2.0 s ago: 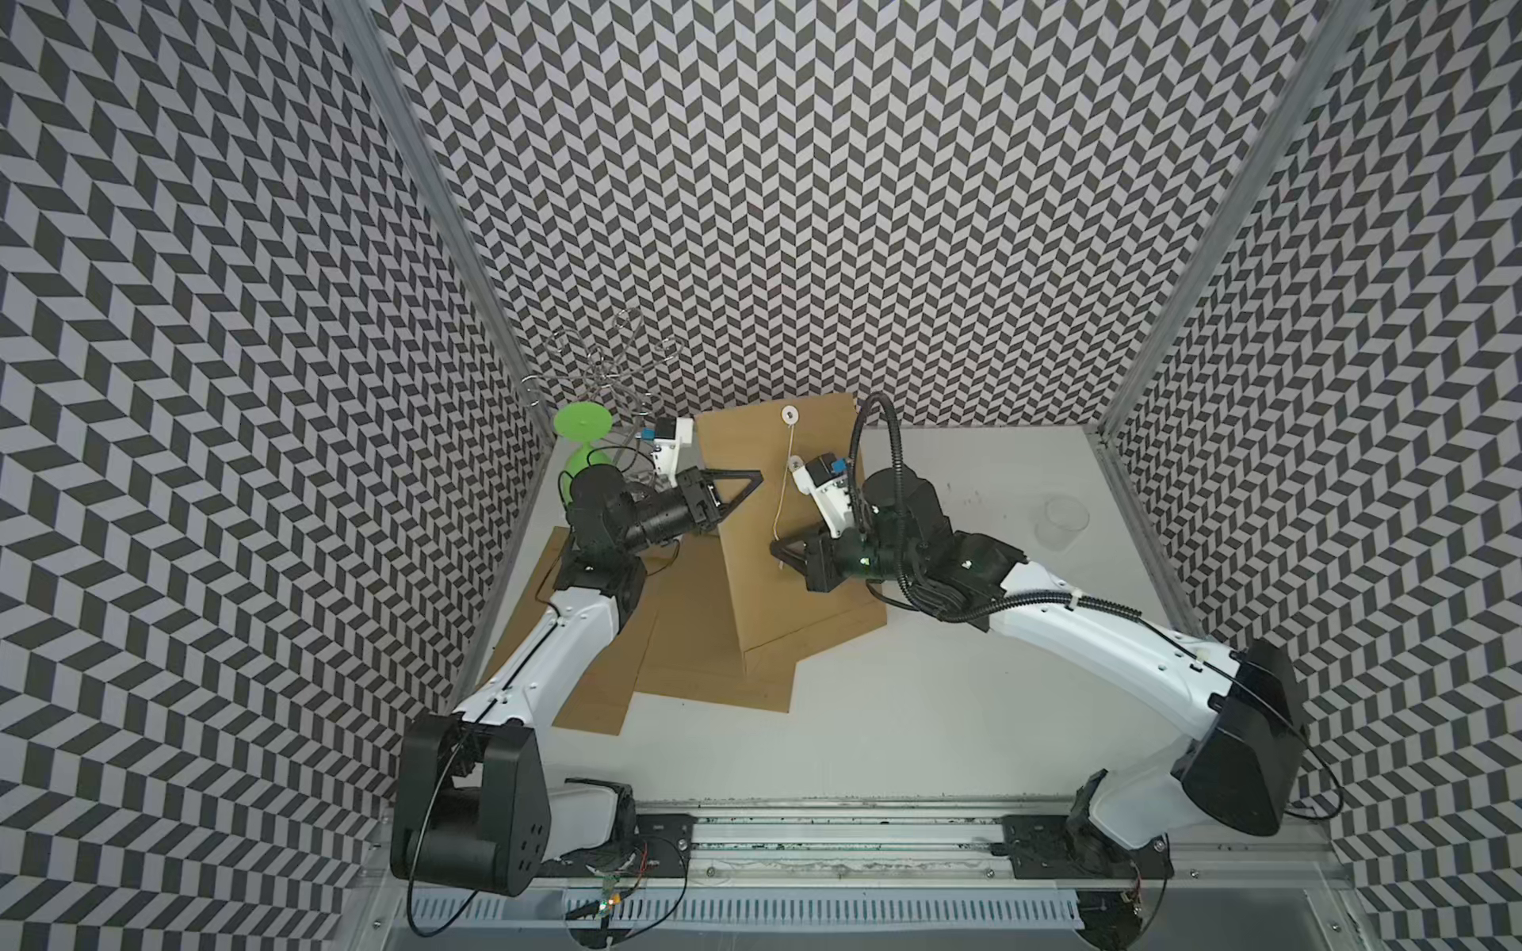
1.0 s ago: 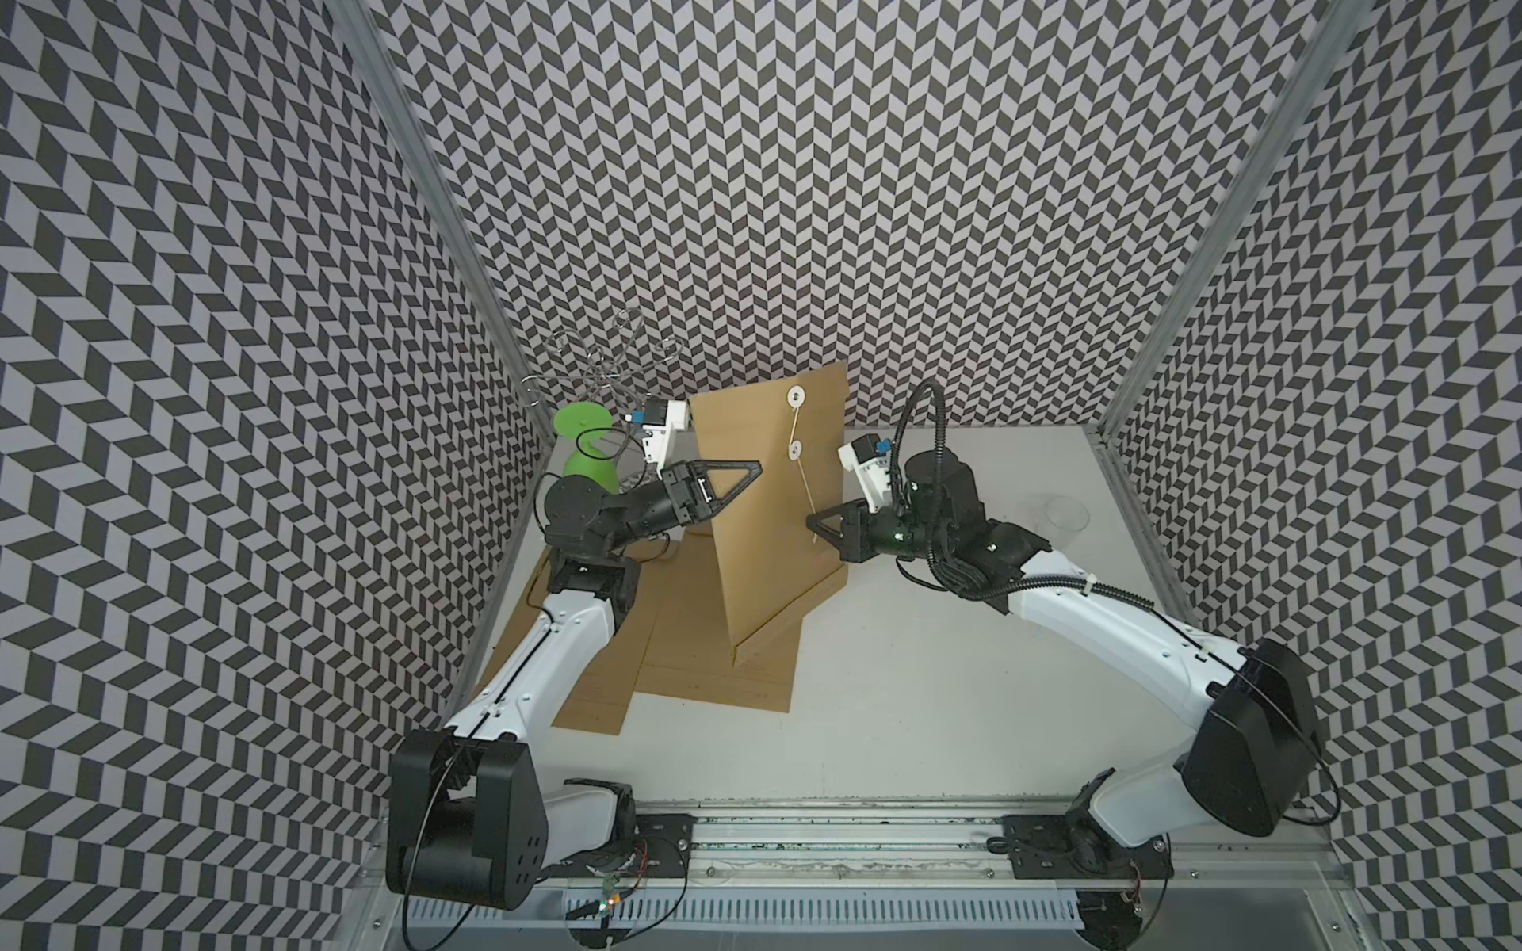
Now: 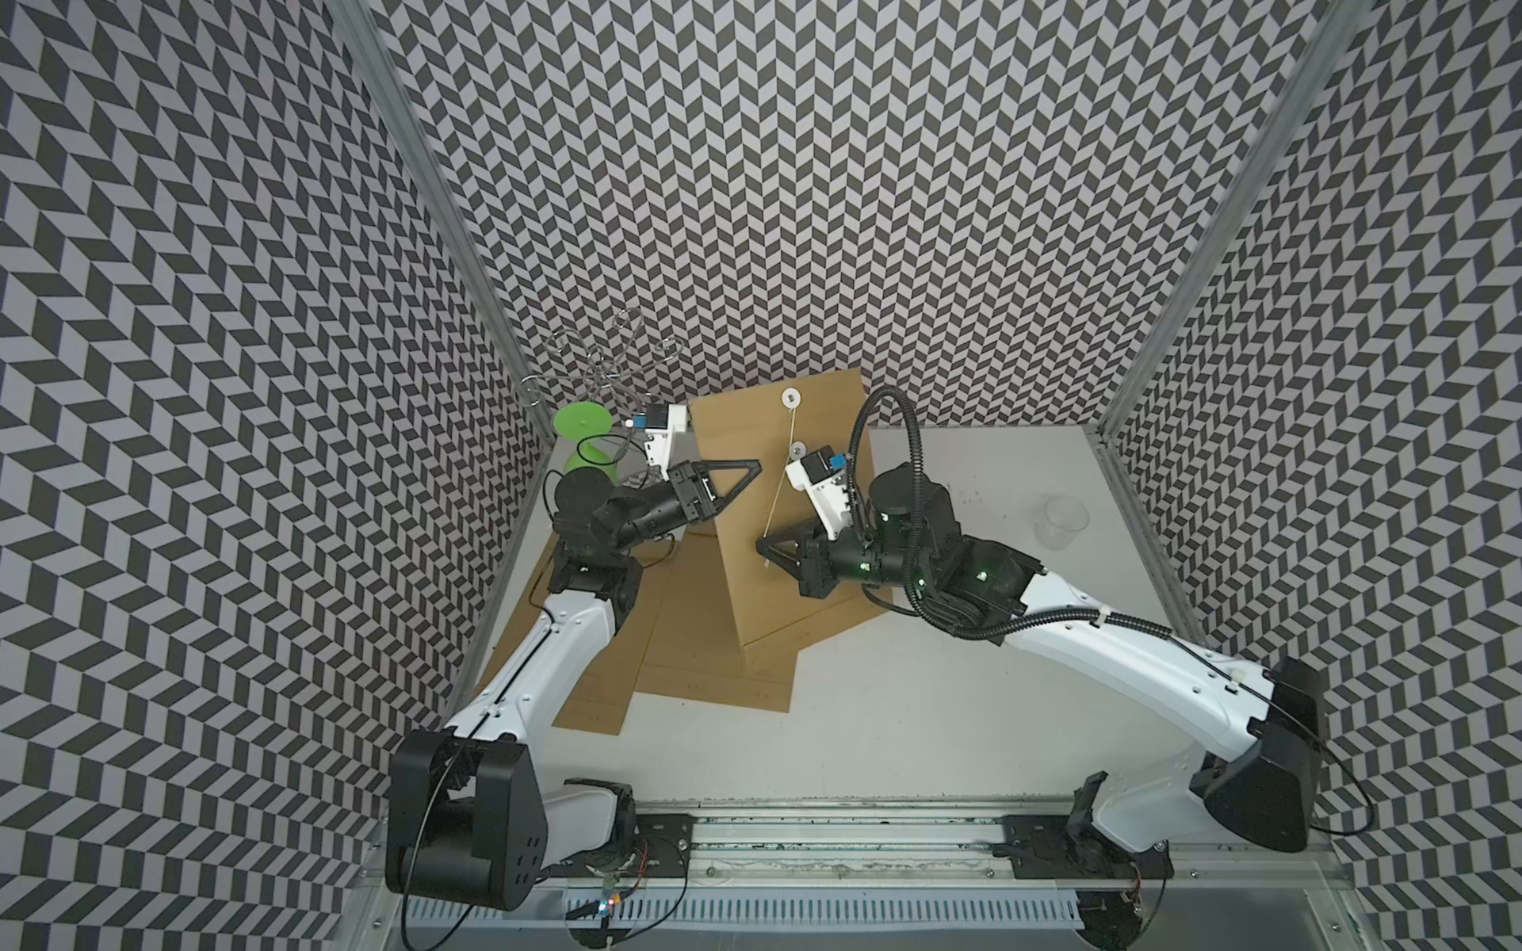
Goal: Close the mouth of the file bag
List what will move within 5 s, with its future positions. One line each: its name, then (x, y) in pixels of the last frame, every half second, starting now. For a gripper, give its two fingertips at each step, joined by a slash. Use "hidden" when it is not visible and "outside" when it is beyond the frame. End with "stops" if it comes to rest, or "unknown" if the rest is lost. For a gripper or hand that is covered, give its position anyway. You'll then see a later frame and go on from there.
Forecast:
brown paper file bag with string: (792, 514) (792, 509) (783, 493) (788, 505) (797, 522) (803, 532) (808, 537) (807, 537) (805, 543) (808, 556) (818, 566)
robot's left gripper: (757, 465)/(757, 464) (757, 463)/(757, 462) (756, 461)/(756, 461) (758, 466)/(758, 466) (763, 474)/(763, 474) (771, 481)/(771, 481) (776, 484)/(776, 484) (775, 484)/(775, 484) (774, 485)/(774, 484) (777, 498)/(777, 497) (777, 498)/(778, 498)
robot's right gripper: (755, 548)/(757, 547) (745, 552)/(747, 551) (812, 519)/(814, 519) (845, 479)/(847, 478) (857, 445)/(858, 445) (856, 434)/(857, 433) (862, 432)/(864, 432) (856, 428)/(857, 427) (855, 421)/(857, 420) (838, 417)/(840, 417) (788, 444)/(789, 443)

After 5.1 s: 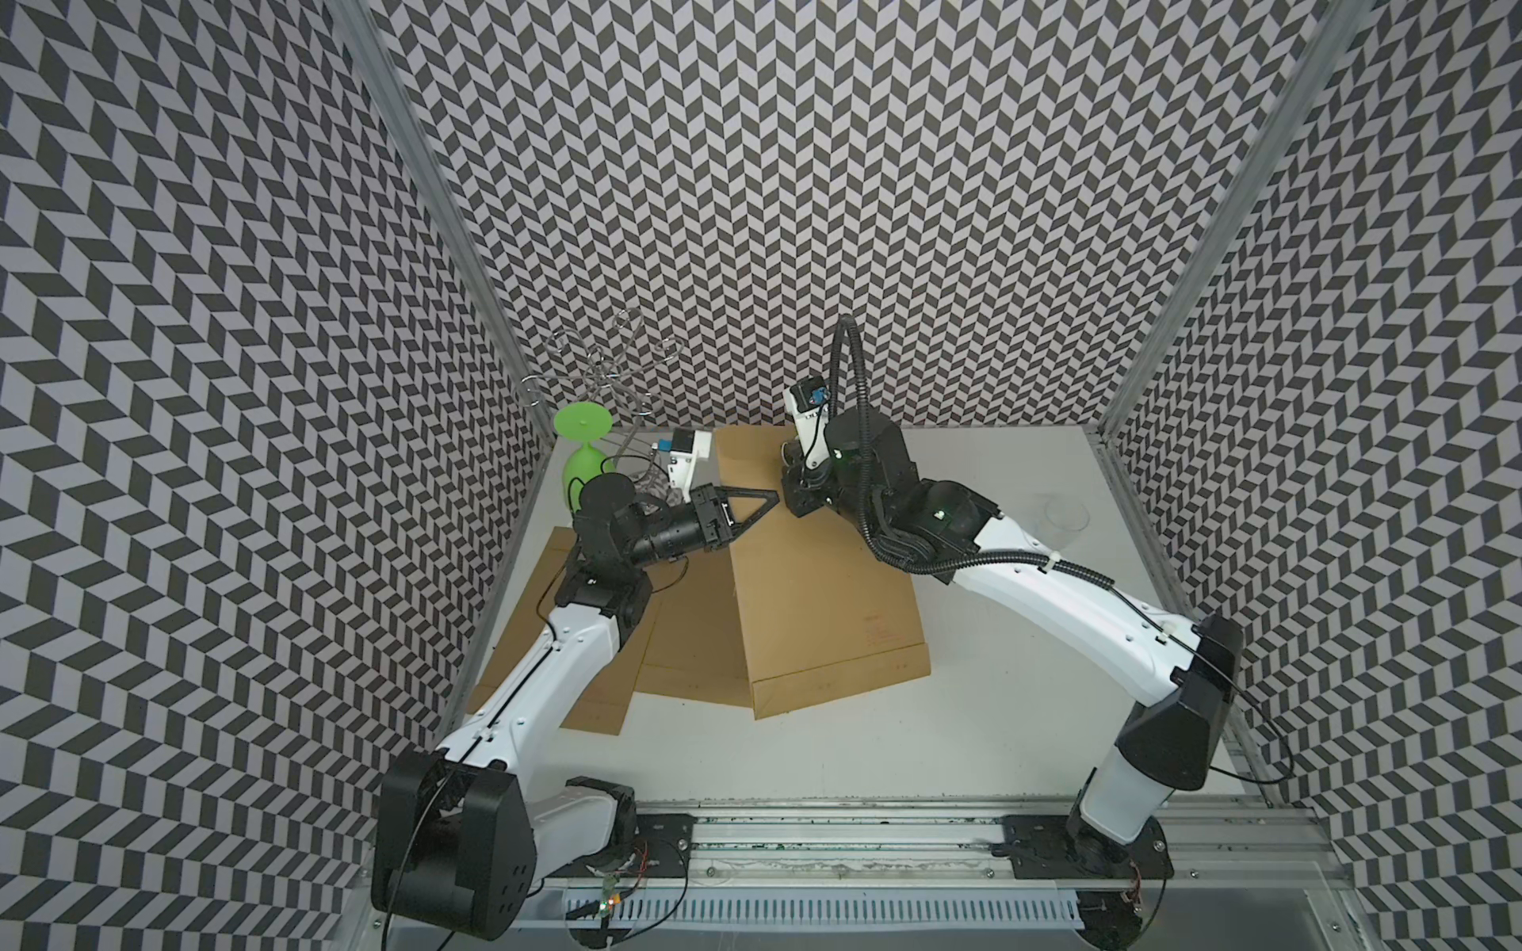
brown paper file bag with string: (821, 568) (816, 561) (808, 549) (782, 523) (780, 516) (781, 511) (784, 510) (781, 508) (788, 517) (795, 530) (799, 537)
robot's left gripper: (777, 498)/(778, 498) (777, 496)/(777, 496) (770, 490)/(770, 490) (767, 478)/(767, 478) (767, 475)/(768, 475) (768, 472)/(768, 472) (766, 468)/(766, 468) (766, 465)/(766, 465) (768, 476)/(768, 476) (772, 482)/(772, 481) (774, 490)/(774, 490)
robot's right gripper: (782, 450)/(784, 449) (764, 470)/(766, 469) (771, 495)/(773, 494) (791, 505)/(792, 504) (803, 497)/(804, 496) (811, 493)/(812, 493) (820, 498)/(821, 498) (807, 497)/(809, 496) (839, 451)/(841, 451) (828, 438)/(829, 437) (801, 455)/(803, 454)

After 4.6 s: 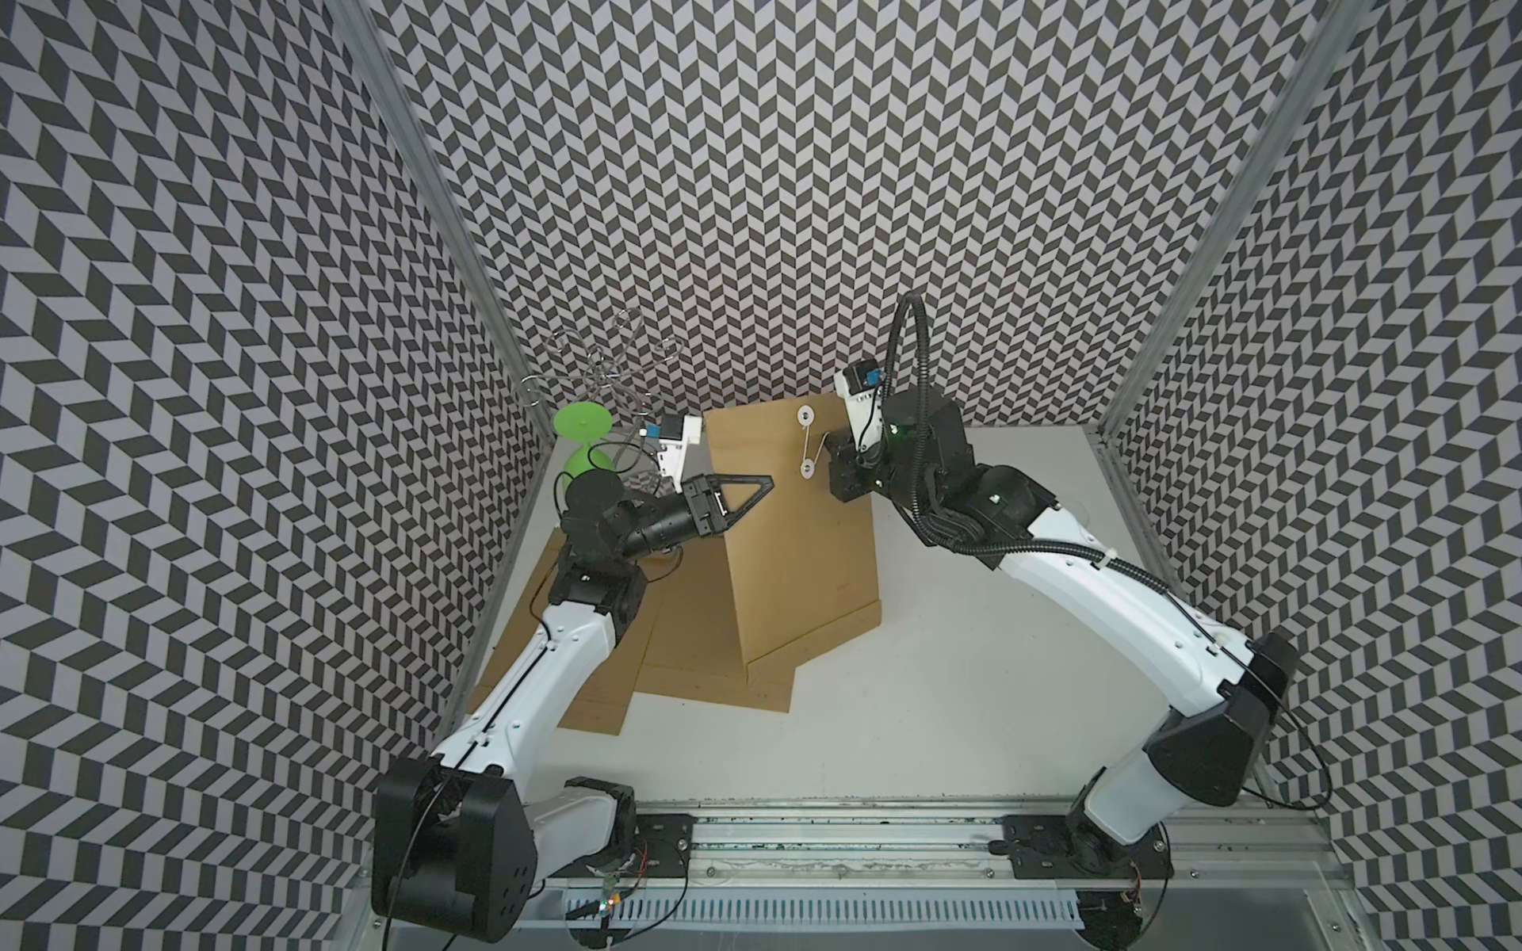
brown paper file bag with string: (797, 533) (800, 538) (803, 542) (801, 541) (793, 529) (785, 518) (780, 511) (773, 502) (774, 490) (813, 553) (871, 615)
robot's left gripper: (772, 483)/(772, 483) (774, 490)/(774, 490) (776, 489)/(777, 489) (775, 485)/(775, 485) (765, 477)/(766, 476) (763, 471)/(763, 471) (763, 469)/(763, 469) (769, 471)/(769, 471) (775, 467)/(775, 468) (760, 470)/(760, 470) (852, 582)/(853, 582)
robot's right gripper: (825, 439)/(827, 438) (798, 453)/(800, 453) (793, 460)/(795, 459) (786, 469)/(788, 468) (779, 482)/(780, 481) (794, 493)/(796, 492) (786, 493)/(787, 492) (779, 493)/(781, 492) (792, 486)/(806, 479) (866, 509)/(899, 504) (896, 487)/(934, 485)

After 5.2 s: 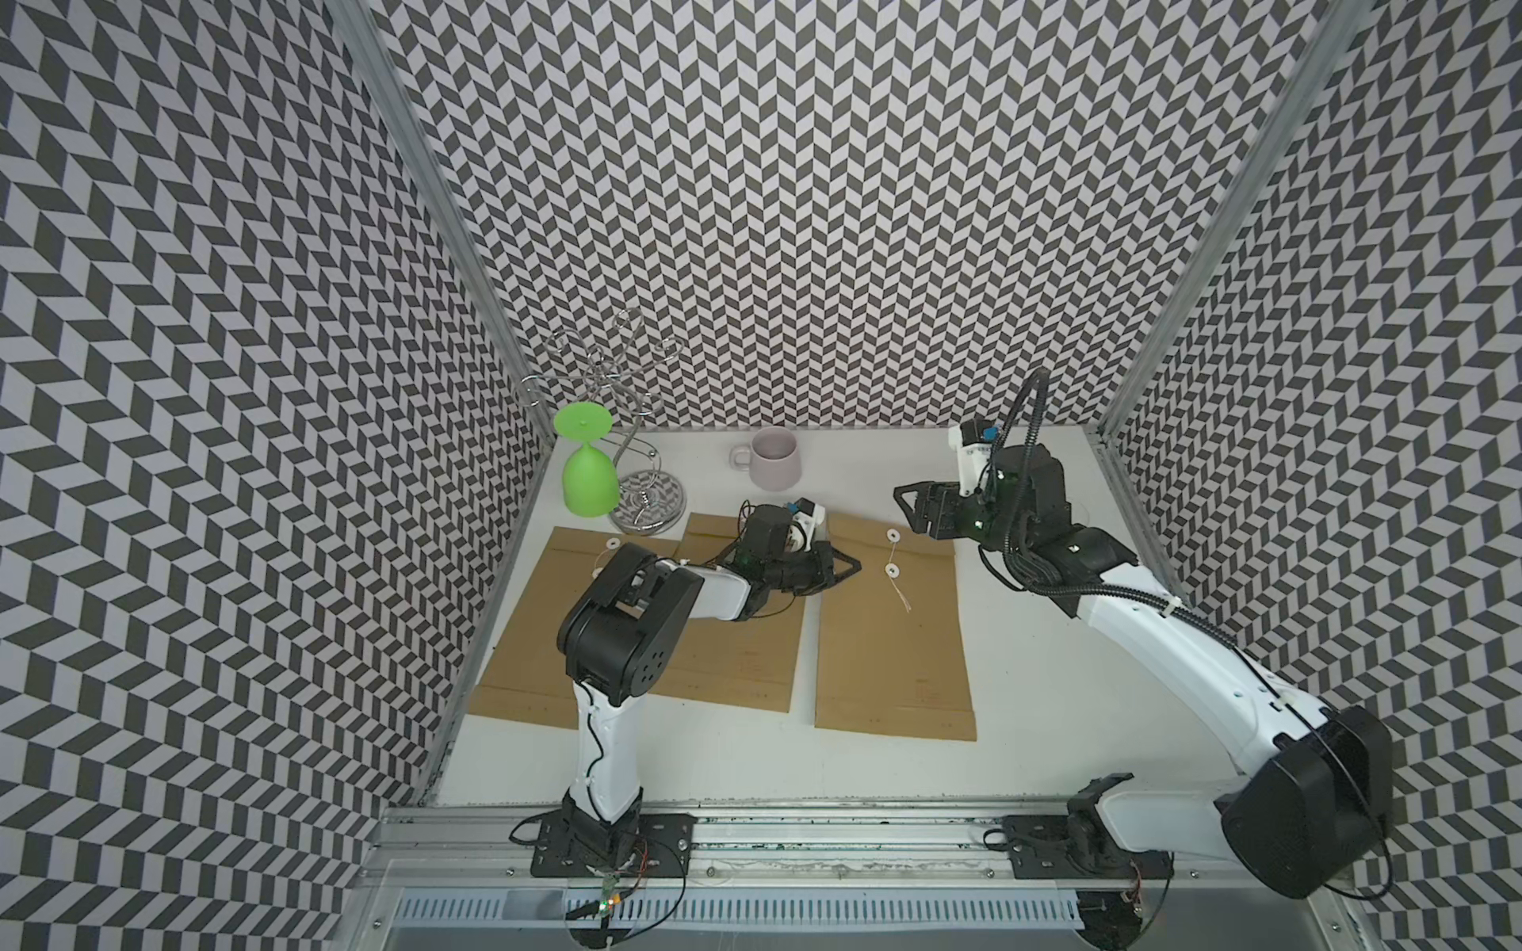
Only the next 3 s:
robot's left gripper: (858, 568)/(862, 566) (853, 572)/(879, 563) (798, 514)/(847, 509) (645, 525)/(708, 517) (588, 564)/(649, 549) (587, 555)/(646, 542) (593, 552)/(653, 540)
robot's right gripper: (894, 492)/(931, 490) (891, 495)/(930, 492) (912, 498)/(966, 495) (1013, 539)/(1079, 548) (1007, 536)/(1070, 543) (997, 543)/(1058, 545) (997, 543)/(1058, 545)

